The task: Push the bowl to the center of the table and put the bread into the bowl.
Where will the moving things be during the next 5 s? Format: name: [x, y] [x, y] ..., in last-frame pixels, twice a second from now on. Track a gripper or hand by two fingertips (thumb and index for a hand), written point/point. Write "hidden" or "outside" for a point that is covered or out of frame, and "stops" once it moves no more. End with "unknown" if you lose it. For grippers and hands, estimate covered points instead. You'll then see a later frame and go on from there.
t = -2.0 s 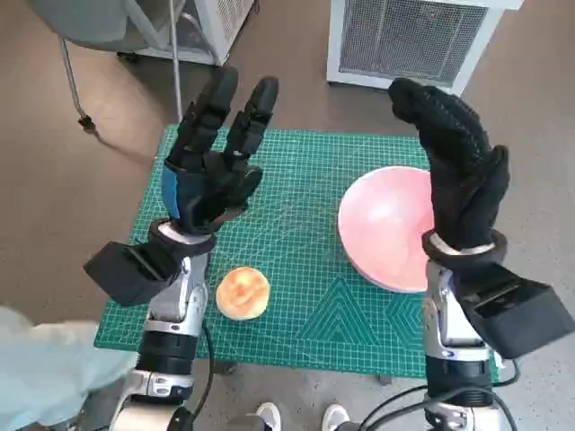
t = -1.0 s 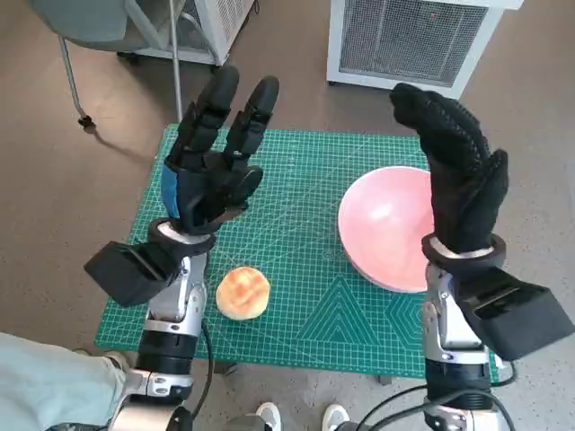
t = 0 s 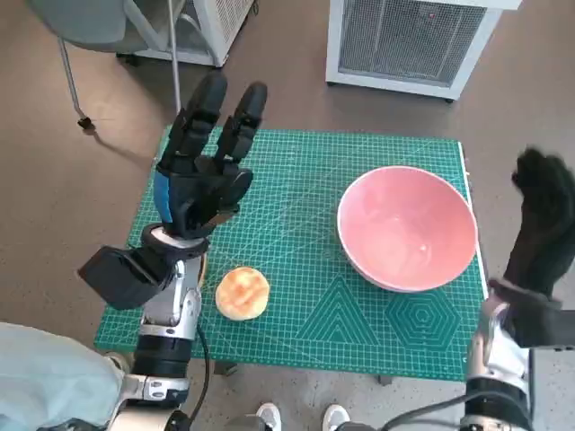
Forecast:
pink bowl: [407, 229] [407, 229] [383, 227] [353, 221] [335, 218] [323, 216] stops
left gripper: [248, 175]/[217, 75] [250, 172]/[220, 75] [248, 171]/[220, 75] [240, 171]/[211, 75] [234, 173]/[204, 77] [227, 175]/[195, 80] [202, 184]/[178, 92] [171, 215]/[177, 136] [144, 244]/[177, 176] [138, 265]/[182, 201] [138, 284]/[189, 222]
hand on the right: [573, 210]/[532, 152] [546, 222]/[505, 188] [510, 204]/[473, 180] [479, 173]/[440, 154] [464, 156]/[424, 140] [462, 141]/[420, 124] [513, 131]/[453, 85] [524, 157]/[438, 93] [531, 178]/[424, 100] [523, 177]/[416, 102] [517, 177]/[412, 104]

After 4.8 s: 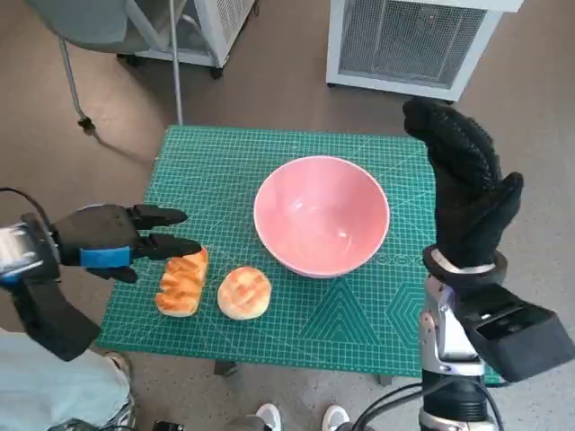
oblong bread loaf: [184, 279] [184, 279] [187, 279] [195, 279] [200, 290] [203, 301] [202, 282] [191, 230] [209, 182] [263, 166] [309, 193]
round bread bun: [243, 293] [243, 293] [243, 293] [247, 292] [251, 297] [254, 303] stops
left gripper: [135, 278]/[185, 216] [144, 293]/[194, 231] [156, 300]/[203, 236] [169, 301]/[213, 237] [176, 307]/[219, 251] [179, 311]/[221, 267] [180, 293]/[218, 251] [169, 247]/[202, 192] [186, 203]/[217, 141] [238, 184]/[275, 123] [286, 207]/[328, 156]
hand on the right: [517, 176]/[411, 103] [517, 179]/[413, 106] [516, 181]/[413, 109] [513, 180]/[412, 111] [512, 180]/[413, 112] [511, 182]/[416, 113] [511, 182]/[416, 112] [513, 183]/[418, 112] [514, 184]/[419, 113] [516, 188]/[421, 116] [522, 195]/[427, 121]

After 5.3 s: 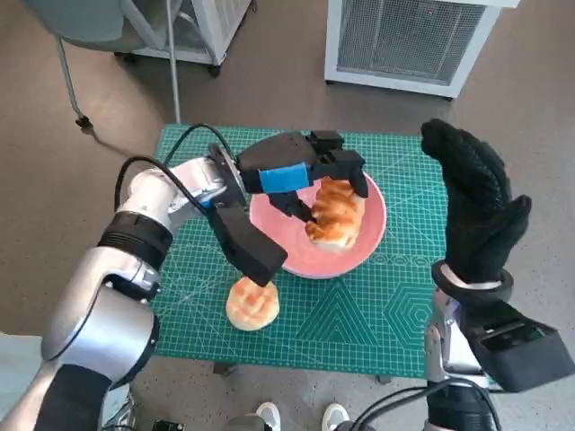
oblong bread loaf: [337, 210] [335, 212] [338, 225] [317, 228] stops
round bread bun: [257, 302] [257, 302] [257, 302] [257, 302] [257, 302] [257, 302] [257, 302] [257, 302] [256, 302] [247, 307] [225, 316]
left gripper: [314, 220]/[359, 176] [312, 224]/[358, 178] [311, 219]/[369, 154] [258, 227]/[304, 132] [208, 280]/[252, 194] [200, 306]/[249, 231] [213, 321]/[262, 255] [227, 330]/[276, 270] [240, 334]/[285, 282] [245, 328]/[276, 291] [230, 316]/[251, 286]
hand on the right: [526, 198]/[431, 124] [527, 199]/[432, 124] [523, 198]/[428, 124] [525, 196]/[429, 121] [517, 197]/[422, 124] [515, 190]/[420, 120] [518, 189]/[421, 119] [520, 189]/[423, 119] stops

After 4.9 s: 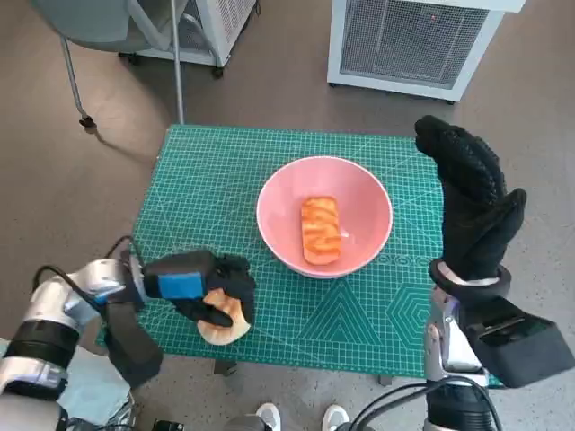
round bread bun: [224, 316] [228, 315] [229, 314] [229, 314] [229, 314] [229, 314] [229, 314] [227, 317] [219, 333] [216, 339] [216, 339]
left gripper: [230, 323]/[251, 294] [229, 285]/[252, 255] [229, 260]/[257, 224] [205, 281]/[259, 236] [186, 320]/[257, 256] [189, 342]/[262, 266] [206, 345]/[272, 278] [221, 343]/[277, 288] [222, 337]/[262, 313] [222, 315]/[248, 307] [219, 291]/[238, 287]

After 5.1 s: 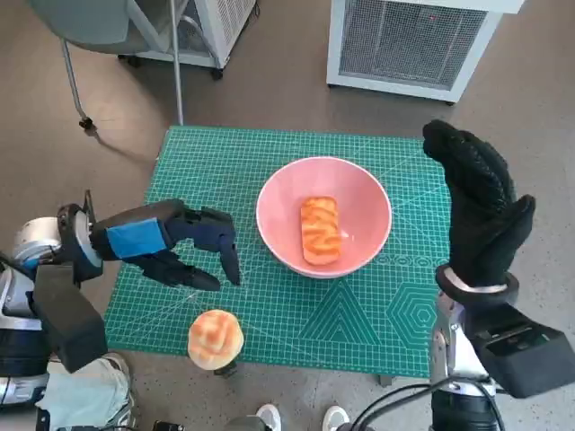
round bread bun: [216, 339] [216, 339] [216, 339] [216, 339] [216, 339] [217, 338] [222, 333] [227, 307] [233, 280] [261, 217] [331, 186]
left gripper: [218, 286]/[236, 283] [197, 312]/[243, 285] [193, 337]/[244, 292] [188, 361]/[246, 299] [187, 381]/[248, 307] [196, 384]/[255, 317] [215, 367]/[262, 320] [219, 340]/[264, 299] [224, 313]/[265, 279] [244, 253]/[295, 214] [325, 225]/[371, 184]

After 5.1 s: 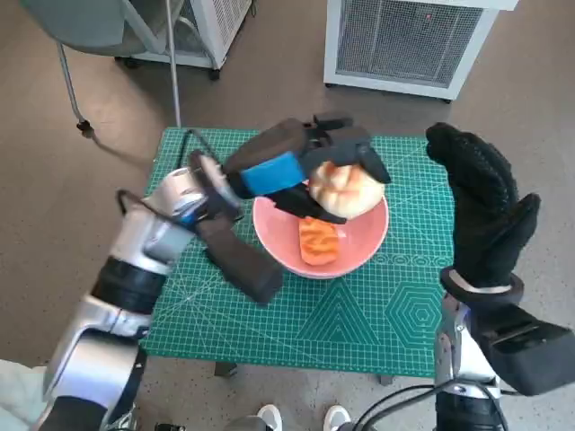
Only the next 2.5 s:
round bread bun: [347, 182] [325, 202] [356, 228] [357, 217] stops
left gripper: [344, 221]/[388, 181] [326, 231]/[374, 170] [339, 230]/[390, 158] [329, 210]/[370, 117] [260, 160]/[246, 31] [249, 169]/[235, 54]
hand on the right: [535, 197]/[435, 128] [544, 201]/[443, 128] [545, 199]/[444, 127] [548, 185]/[444, 111] [548, 157]/[442, 81] [531, 143]/[437, 74]

